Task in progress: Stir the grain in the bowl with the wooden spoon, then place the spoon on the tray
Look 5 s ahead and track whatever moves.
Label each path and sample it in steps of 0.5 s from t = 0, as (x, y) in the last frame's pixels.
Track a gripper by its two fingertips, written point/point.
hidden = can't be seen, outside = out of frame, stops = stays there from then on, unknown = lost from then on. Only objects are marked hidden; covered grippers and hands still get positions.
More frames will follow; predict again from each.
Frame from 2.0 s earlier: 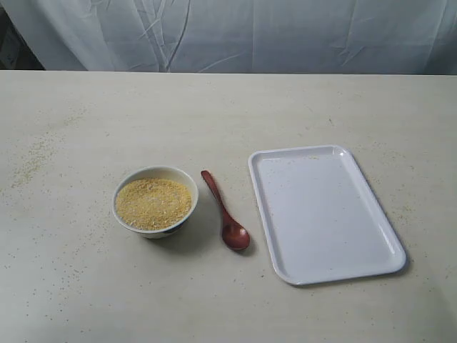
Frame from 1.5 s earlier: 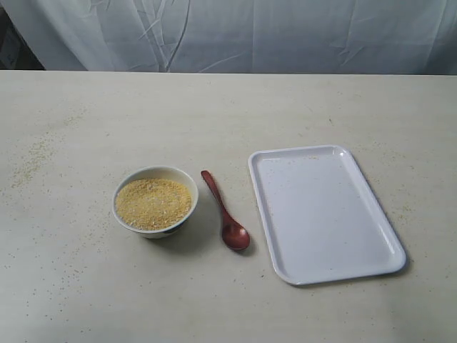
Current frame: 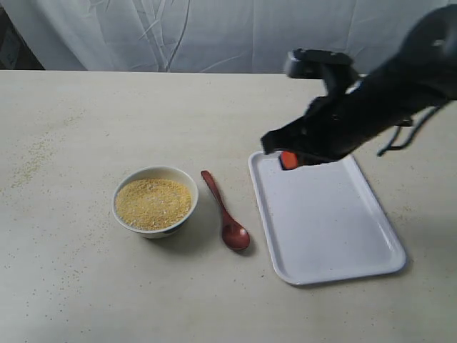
dark red wooden spoon: (226, 213) (226, 213) (228, 210) (224, 186) (181, 147) (173, 161) (164, 175) stops
robot's right gripper: (284, 164)/(284, 164) (211, 185)/(229, 176) (215, 193)/(222, 189) (219, 157)/(226, 155) (178, 123)/(185, 127) (170, 147)/(177, 151) (169, 151)/(193, 161) (198, 121)/(198, 121) (185, 65)/(185, 65) (191, 123)/(210, 138) (178, 132)/(193, 151)

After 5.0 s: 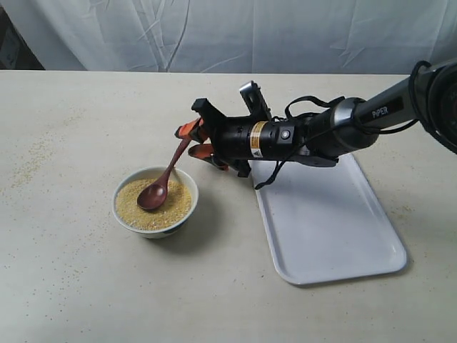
dark red wooden spoon: (164, 175) (164, 175) (177, 172) (165, 166) (153, 159) (141, 153) (130, 168) (133, 165) (144, 141) (137, 168) (156, 166)
robot's right gripper: (178, 132)/(193, 151) (179, 137)/(189, 149) (172, 136)/(175, 139) (125, 83)/(130, 82) (105, 152)/(109, 149) (107, 122)/(112, 120) (93, 123)/(98, 120) (102, 150)/(106, 148) (113, 109)/(119, 107) (107, 136)/(112, 133) (127, 134)/(131, 132)

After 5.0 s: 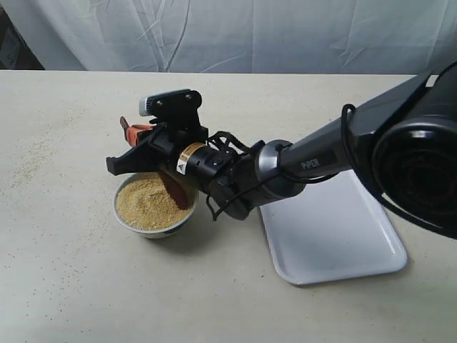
dark red wooden spoon: (156, 166) (136, 148) (273, 115) (311, 166) (340, 210) (336, 221) stops
robot's right gripper: (127, 134)/(131, 132) (104, 115)/(109, 113) (252, 88)/(257, 87) (306, 148)/(309, 149) (299, 180)/(308, 183) (329, 158)/(347, 160) (431, 185)/(431, 185) outside outside stops

